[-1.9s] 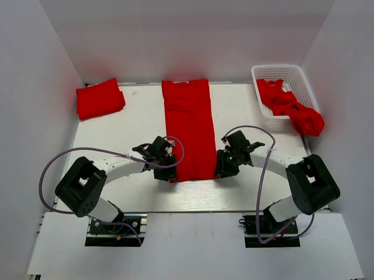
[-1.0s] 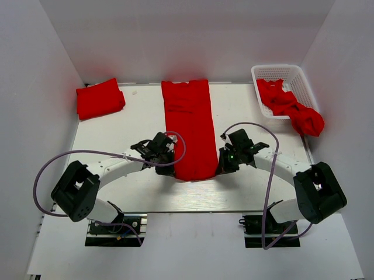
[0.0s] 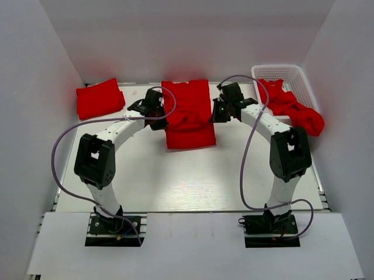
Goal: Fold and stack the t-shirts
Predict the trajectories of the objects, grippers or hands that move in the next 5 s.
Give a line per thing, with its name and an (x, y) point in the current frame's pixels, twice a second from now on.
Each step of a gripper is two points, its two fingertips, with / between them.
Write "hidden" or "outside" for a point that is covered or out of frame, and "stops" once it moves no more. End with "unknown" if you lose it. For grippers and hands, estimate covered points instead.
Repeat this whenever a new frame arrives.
red t-shirt: (188, 115) (188, 113) (188, 112) (188, 112) (188, 112) (188, 112) (188, 112) (188, 113) (191, 131) (192, 132) (189, 125)
robot's left gripper: (166, 128)/(166, 128) (165, 119)/(165, 119) (168, 118)/(168, 118) (154, 103)/(168, 97) (154, 122)/(169, 118) (161, 140)/(176, 138) (167, 139)/(176, 138) (172, 141)/(172, 141) (174, 159)/(175, 159) (177, 147)/(177, 147) (170, 117)/(170, 117)
robot's right gripper: (211, 121)/(211, 121) (209, 110)/(209, 110) (208, 112)/(208, 112) (199, 91)/(211, 95) (206, 108)/(219, 110) (209, 132)/(222, 135) (210, 137)/(216, 139) (212, 140)/(212, 140) (221, 156)/(221, 156) (222, 142)/(222, 142) (215, 108)/(215, 108)

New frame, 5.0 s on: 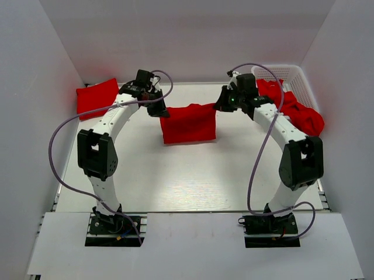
red t-shirt: (188, 124) (188, 122) (187, 122) (187, 122) (186, 120) (186, 120) (187, 120) (186, 117) (171, 109) (144, 98) (123, 91)
robot's left gripper: (169, 117)/(169, 116) (169, 112)/(169, 112) (169, 111)/(169, 111) (164, 112)/(172, 107) (153, 103)/(164, 95) (154, 116)/(169, 113) (157, 121)/(170, 120) (170, 117)/(170, 117) (162, 96)/(162, 96) (136, 87)/(136, 87) (120, 79)/(120, 79)
robot's right gripper: (214, 107)/(214, 107) (211, 99)/(211, 99) (209, 104)/(209, 104) (204, 102)/(205, 102) (199, 86)/(209, 91) (205, 95)/(217, 98) (208, 107)/(221, 110) (232, 109)/(249, 113) (245, 124)/(263, 130) (245, 118)/(262, 123) (239, 113)/(256, 118)

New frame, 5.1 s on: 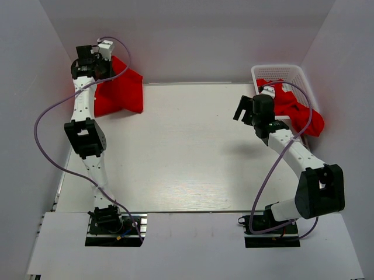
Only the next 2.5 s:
red t-shirt: (118, 89) (109, 91) (104, 94) (103, 97) stops
robot's left gripper: (115, 75)/(115, 75) (98, 72)/(98, 72) (88, 80)/(89, 80) (78, 84)/(95, 84) (127, 94)/(143, 93) (148, 145)/(165, 145)
robot's right gripper: (237, 112)/(254, 117) (229, 109)/(246, 114) (223, 106)/(239, 110) (218, 110)/(235, 112) (224, 118)/(241, 121) (228, 142)/(245, 145)

